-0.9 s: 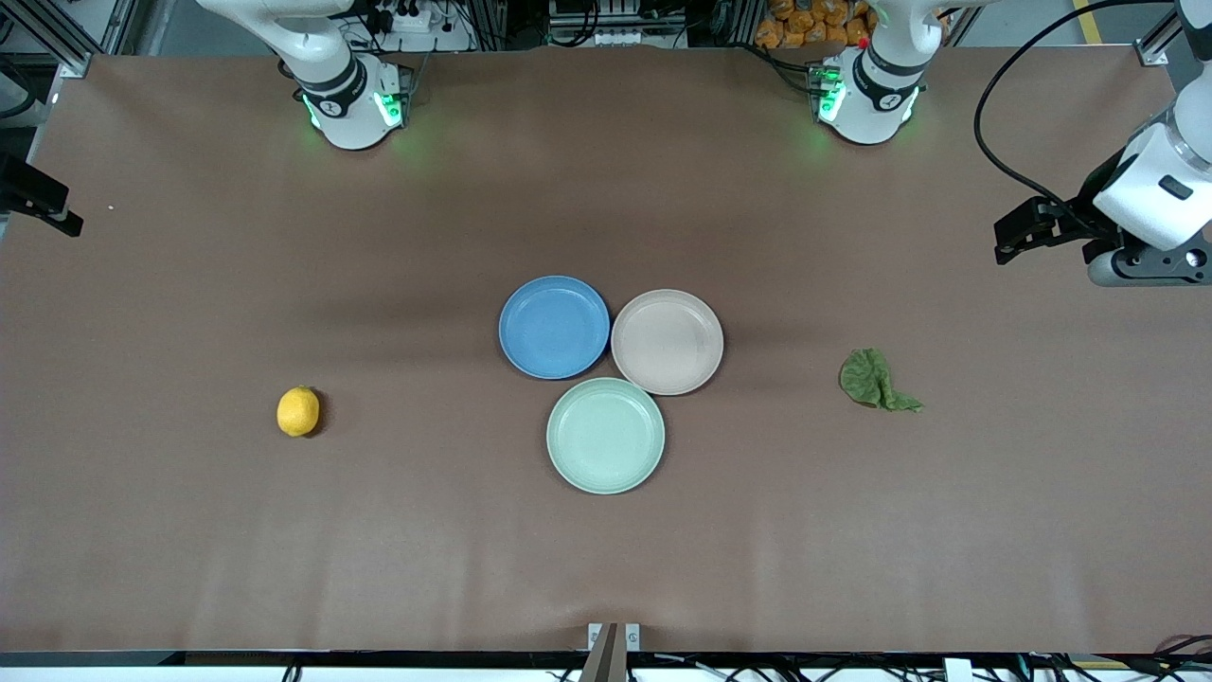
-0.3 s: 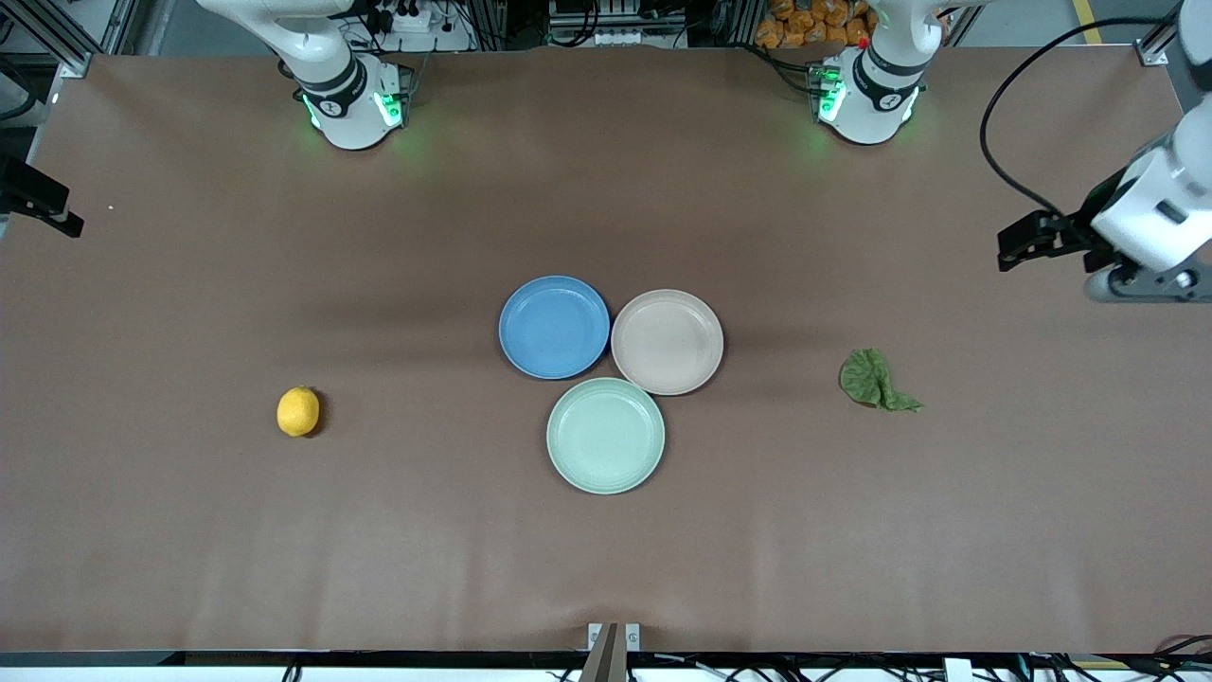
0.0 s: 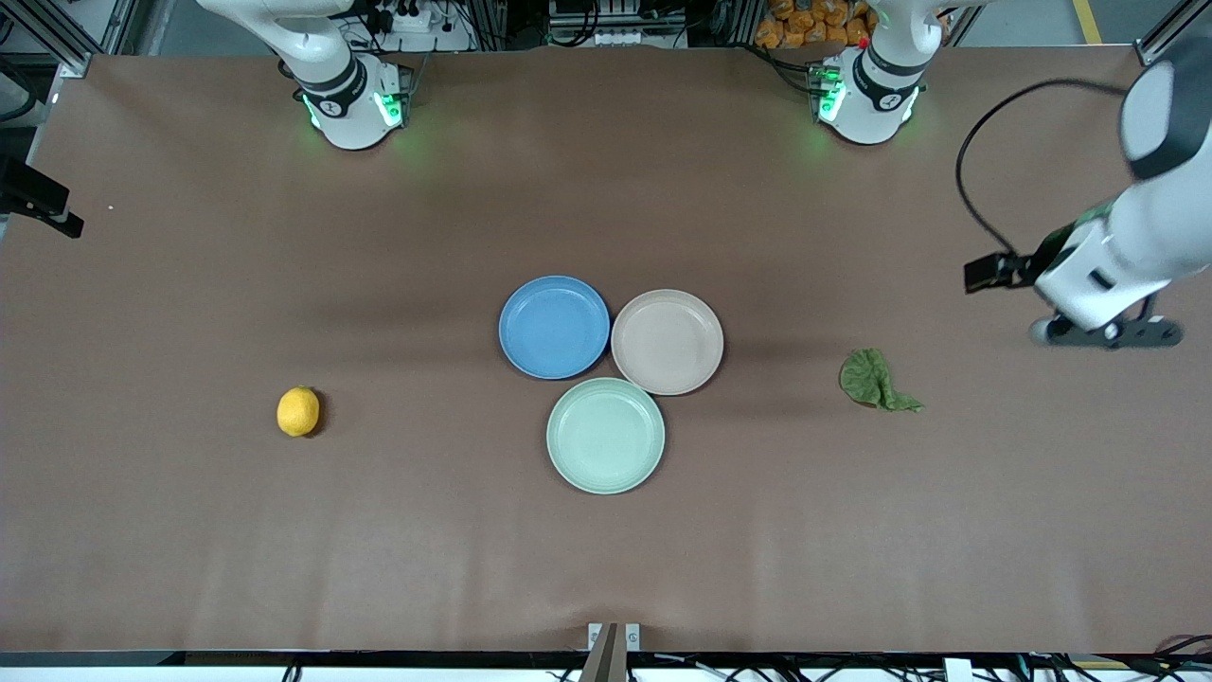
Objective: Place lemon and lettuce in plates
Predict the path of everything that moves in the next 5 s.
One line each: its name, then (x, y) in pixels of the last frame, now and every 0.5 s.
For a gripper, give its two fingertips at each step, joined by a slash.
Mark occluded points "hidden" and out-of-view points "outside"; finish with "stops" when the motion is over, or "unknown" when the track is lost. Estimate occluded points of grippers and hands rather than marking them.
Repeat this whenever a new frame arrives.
yellow lemon: (297, 411) (297, 411) (297, 411) (297, 411) (297, 411) (297, 411) (297, 411) (297, 411) (302, 409) (342, 390) (390, 371)
green lettuce leaf: (875, 381) (875, 381) (875, 381) (876, 382) (878, 384) (864, 382) (807, 369) (741, 356) (698, 349) (690, 351) (684, 352)
robot's left gripper: (968, 290)/(1038, 291) (907, 343)/(965, 345) (874, 370)/(925, 371) (859, 380)/(901, 380) (867, 386)/(882, 385) (861, 387)/(863, 386) (794, 372)/(796, 371) (745, 359)/(746, 359) (692, 346)/(694, 345) (689, 359)/(706, 349) (709, 395)/(755, 367)
robot's right gripper: outside/(77, 230) outside/(82, 236) (47, 303)/(124, 299) (129, 371)/(195, 368) (186, 408)/(244, 406) (245, 414)/(296, 415) (264, 410)/(312, 412) (280, 410)/(318, 412) (287, 408)/(317, 410) (297, 392)/(328, 395) (382, 368)/(415, 374)

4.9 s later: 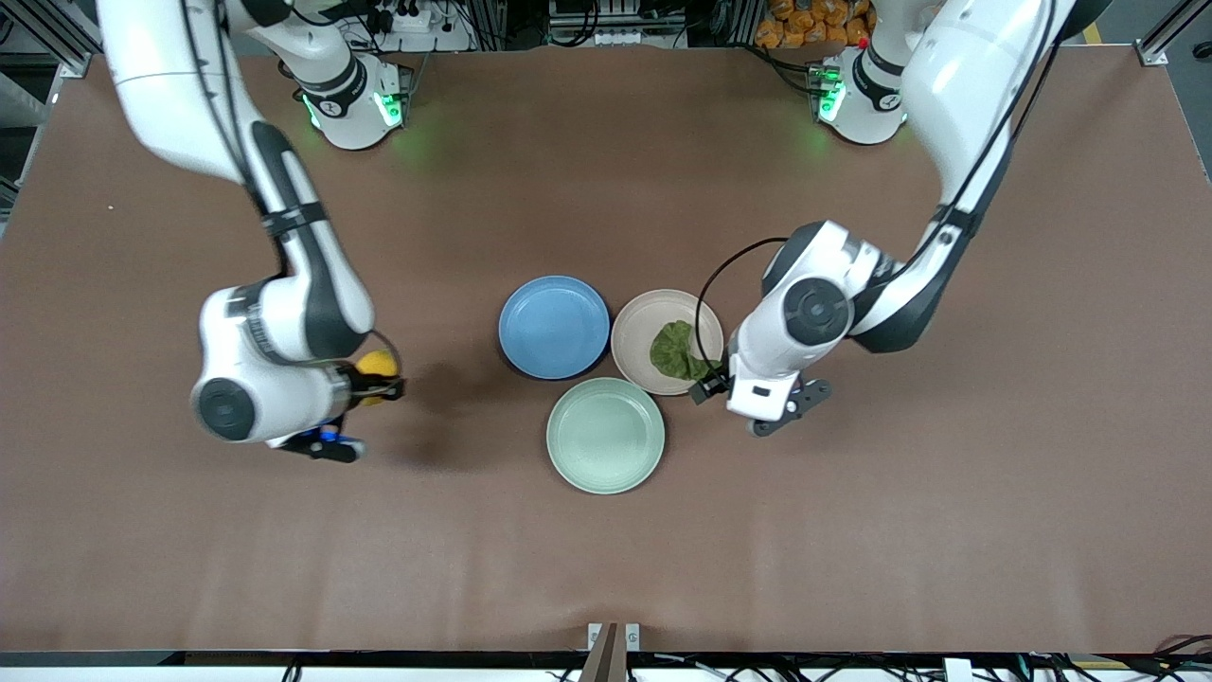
yellow lemon: (375, 375) (466, 349) (537, 330) (543, 331) stops
robot's left gripper: (703, 392)/(746, 365) (802, 395)/(860, 374) (946, 371)/(1016, 355) (1056, 317)/(1133, 299) (1055, 298)/(1131, 282) (1018, 282)/(1096, 272) (1015, 277)/(1094, 269) (1013, 266)/(1094, 264) stops
robot's right gripper: (365, 373)/(397, 379) (462, 343)/(494, 354) (524, 320)/(553, 333) (538, 316)/(569, 330) (516, 327)/(560, 348) (412, 372)/(460, 386) (299, 386)/(351, 395) (252, 382)/(304, 383) (230, 356)/(288, 352) (142, 328)/(212, 321) (33, 284)/(117, 277)

